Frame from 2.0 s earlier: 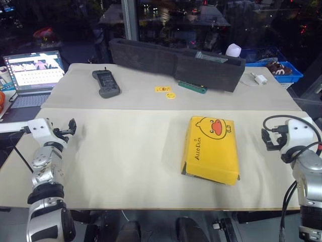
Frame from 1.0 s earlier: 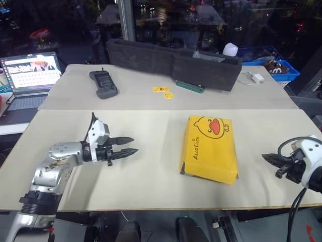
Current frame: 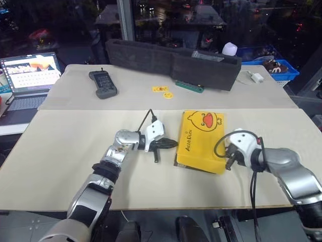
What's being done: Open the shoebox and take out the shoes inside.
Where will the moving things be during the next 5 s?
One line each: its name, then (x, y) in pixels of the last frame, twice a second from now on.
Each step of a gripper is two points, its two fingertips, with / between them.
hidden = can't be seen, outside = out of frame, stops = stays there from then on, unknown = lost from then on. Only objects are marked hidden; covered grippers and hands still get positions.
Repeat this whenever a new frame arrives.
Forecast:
yellow-lidded shoebox: (201, 142) (162, 141) (156, 142) (158, 142) (159, 142) (159, 142) (159, 141) (157, 135) (140, 142) stops
left gripper: (178, 143)/(178, 145) (139, 151)/(139, 153) (134, 148)/(134, 150) (121, 148)/(122, 150) (108, 148)/(109, 150) (107, 160)/(107, 162) (113, 169)/(114, 171) (118, 168)/(119, 170) (121, 168)/(122, 170) (124, 166)/(125, 168) (127, 165)/(128, 167)
right gripper: (221, 149)/(221, 147) (180, 143)/(180, 141) (177, 148)/(177, 146) (191, 148)/(191, 146) (205, 147)/(206, 146) (203, 150)/(203, 149) (184, 149)/(184, 147) (169, 122)/(169, 120) (157, 108)/(157, 107) (166, 129)/(164, 120) (166, 141)/(161, 131)

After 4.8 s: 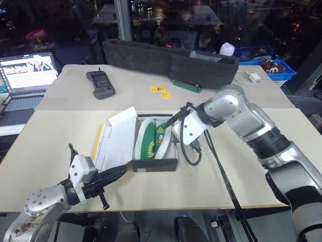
green shoe with white sole: (163, 140) (163, 140) (158, 132) (154, 125) (151, 101) (204, 90) (247, 106) (252, 119) (254, 123) stops
green shoe with white sole: (146, 139) (146, 139) (144, 137) (142, 135) (147, 136) (150, 136) (150, 136) (150, 136) (150, 136) (153, 137) (156, 137)
left gripper: (127, 166)/(128, 168) (128, 164)/(129, 166) (128, 166)/(129, 168) (128, 167)/(129, 169) (128, 168)/(129, 170) (129, 166)/(130, 168) (130, 162)/(131, 164) (131, 160)/(132, 162) (133, 159)/(134, 161) (132, 161)/(133, 163) (131, 163)/(132, 165)
right gripper: (167, 139)/(162, 128) (165, 145)/(158, 135) (161, 137)/(157, 128) (157, 130)/(155, 122) (154, 104)/(155, 98) (201, 93)/(203, 88) (240, 112)/(242, 106) (238, 125)/(245, 117) (188, 125)/(185, 115) (163, 135)/(147, 128) (162, 139)/(146, 135)

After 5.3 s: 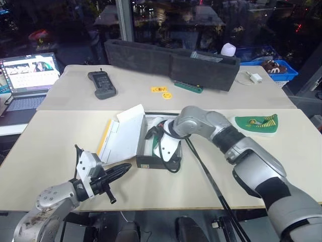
green shoe with white sole: (158, 138) (162, 139) (159, 128) (180, 105) (233, 110) (269, 140) (263, 138) (263, 141) stops
left gripper: (131, 164)/(132, 166) (131, 163)/(132, 165) (132, 162)/(133, 164) (133, 162)/(134, 164) (135, 161)/(136, 163) (137, 159)/(138, 161) (137, 161)/(138, 163) (135, 159)/(136, 161) (130, 157)/(131, 159) (107, 149)/(109, 150) (73, 136)/(75, 137)
right gripper: (162, 141)/(145, 139) (162, 137)/(150, 132) (159, 122)/(151, 116) (181, 101)/(176, 96) (234, 109)/(232, 103) (265, 141)/(264, 135) (259, 137)/(257, 131) (260, 128)/(247, 122) (256, 142)/(244, 136) (247, 152)/(240, 147) (238, 150)/(231, 145)

